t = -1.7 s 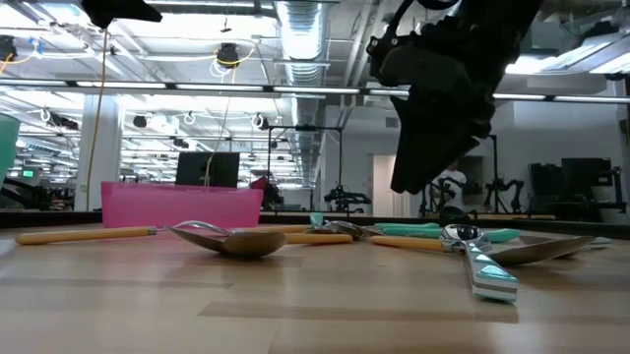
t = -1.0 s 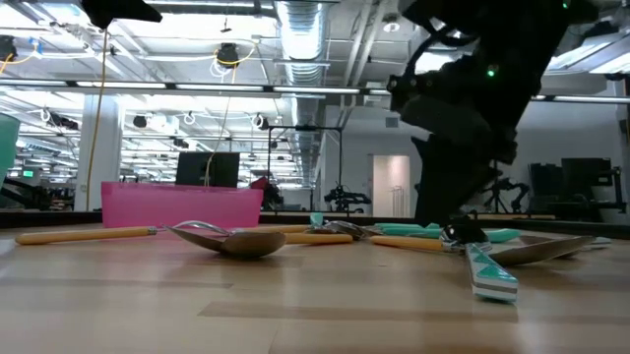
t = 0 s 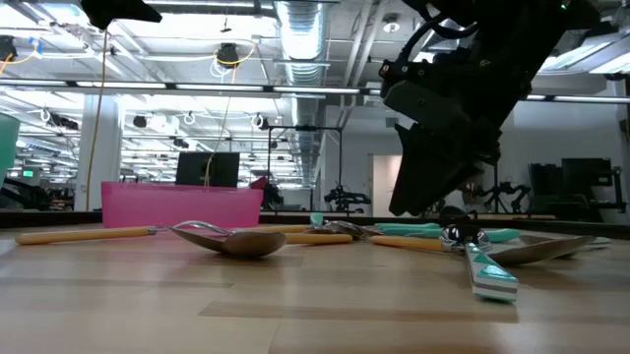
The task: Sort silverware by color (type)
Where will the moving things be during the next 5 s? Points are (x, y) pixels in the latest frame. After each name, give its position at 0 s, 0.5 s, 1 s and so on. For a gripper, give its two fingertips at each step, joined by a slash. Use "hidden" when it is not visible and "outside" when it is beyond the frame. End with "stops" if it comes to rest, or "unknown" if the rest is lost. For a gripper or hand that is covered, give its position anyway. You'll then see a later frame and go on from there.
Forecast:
spoon with wooden handle: (488, 249) (488, 249) (488, 249) (485, 246) (478, 239) (470, 236) (459, 246) (459, 246) (459, 246) (457, 244) (444, 225)
spoon with green and white patterned handle: (480, 262) (478, 262) (475, 262) (489, 257) (469, 243) (438, 235) (408, 253) (408, 253) (408, 253) (418, 251) (423, 240)
robot's right gripper: (390, 217)/(408, 216) (390, 230)/(407, 229) (383, 261)/(401, 255) (389, 259)/(398, 257) (379, 249)/(386, 247) (365, 227)/(368, 227) (353, 220)/(356, 219) (364, 222)/(385, 216) (377, 236)/(397, 229) (388, 255)/(402, 250) (389, 250)/(394, 248)

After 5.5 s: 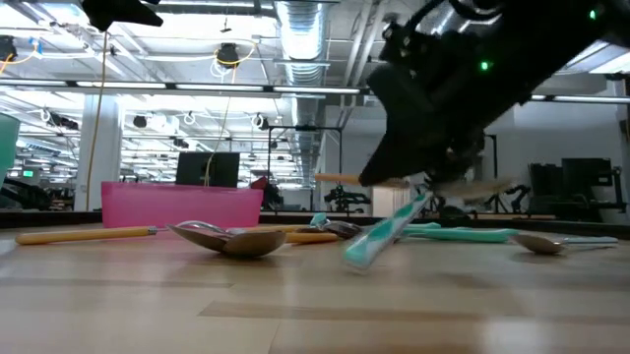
spoon with wooden handle: (420, 185) (401, 146) (372, 101) (338, 65) (306, 54) (286, 47) (270, 53) (240, 74) (240, 110) (231, 135) (223, 145)
spoon with green and white patterned handle: (399, 222) (366, 182) (324, 126) (348, 131) (429, 210) (482, 263) stops
robot's right gripper: (361, 181)/(367, 180) (348, 137)/(355, 137) (316, 74)/(324, 76) (279, 35)/(286, 37) (259, 30)/(264, 33) (256, 9)/(261, 14) (251, 20)/(255, 25) (219, 49)/(223, 53) (221, 105)/(224, 109) (203, 122)/(207, 126) (200, 129)/(204, 133)

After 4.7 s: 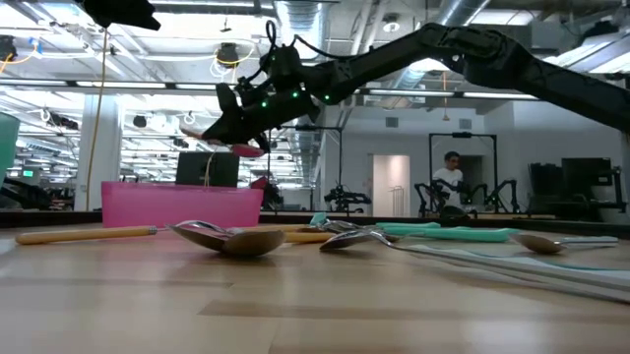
spoon with wooden handle: (226, 145) (220, 145) (200, 110) (198, 124) (198, 142) (213, 150) (234, 149) (227, 169) (217, 163) (212, 163) (215, 179)
teal plastic bin: (7, 148) (7, 148) (7, 148) (7, 148) (19, 169) (31, 191) (31, 191) (31, 191) (26, 190) (20, 187) (18, 186)
robot's right gripper: (203, 131)/(206, 135) (196, 131)/(199, 134) (177, 91)/(178, 96) (166, 105)/(167, 110) (174, 135)/(177, 139) (184, 126)/(187, 129) (219, 150)/(223, 151) (203, 160)/(207, 161) (191, 150)/(195, 152) stops

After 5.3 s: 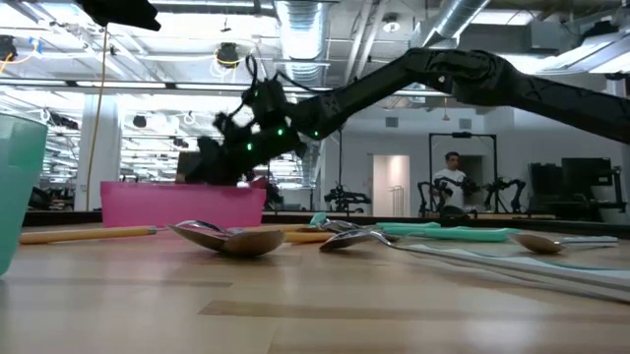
robot's right gripper: (186, 171)/(190, 172) (190, 167)/(195, 169) (188, 166)/(196, 169) (216, 94)/(222, 98) (332, 33)/(335, 37) (406, 51)/(406, 56) (427, 129)/(427, 134) (382, 182)/(385, 184) (419, 191)/(417, 187) (392, 209)/(392, 205) (403, 243)/(399, 236)

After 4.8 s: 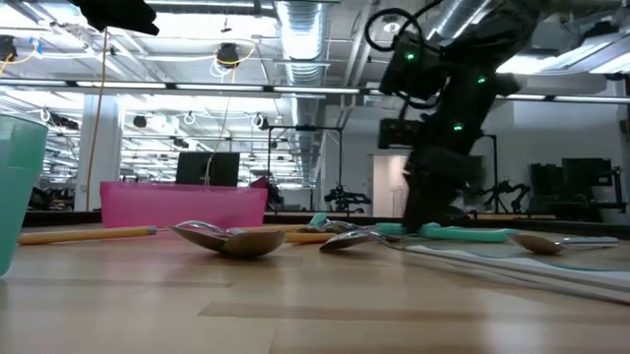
spoon with teal handle: (415, 233) (412, 233) (396, 222) (326, 159) (229, 72) (106, 49) hidden hidden hidden hidden hidden
robot's right gripper: (403, 237)/(400, 231) (407, 246)/(406, 242) (395, 236)/(395, 235) (312, 158)/(314, 159) (228, 63)/(232, 69) (83, 1)/(90, 12) outside outside outside outside outside

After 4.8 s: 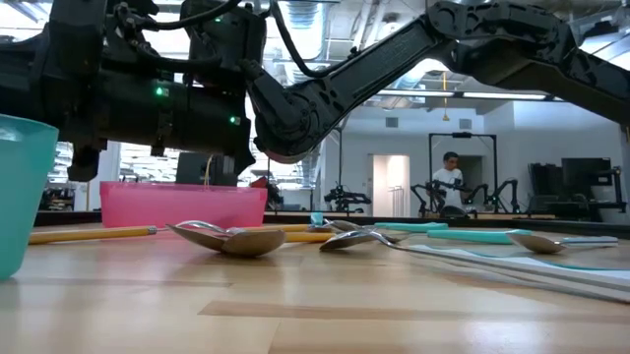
robot's left gripper: (160, 29)/(159, 15) (160, 29)/(159, 15) (160, 29)/(158, 14) (160, 29)/(158, 14) (167, 39)/(166, 26) (185, 58)/(188, 47) (196, 40)/(194, 26) (199, 99)/(202, 85) (200, 144)/(204, 139) (190, 186)/(195, 191) (176, 200)/(181, 206)
robot's right gripper: outside outside outside (157, 89)/(158, 98) (283, 42)/(282, 48) (367, 21)/(364, 28) outside (445, 19)/(442, 26) (453, 78)/(451, 83) (446, 72)/(445, 78) (447, 69)/(445, 75)

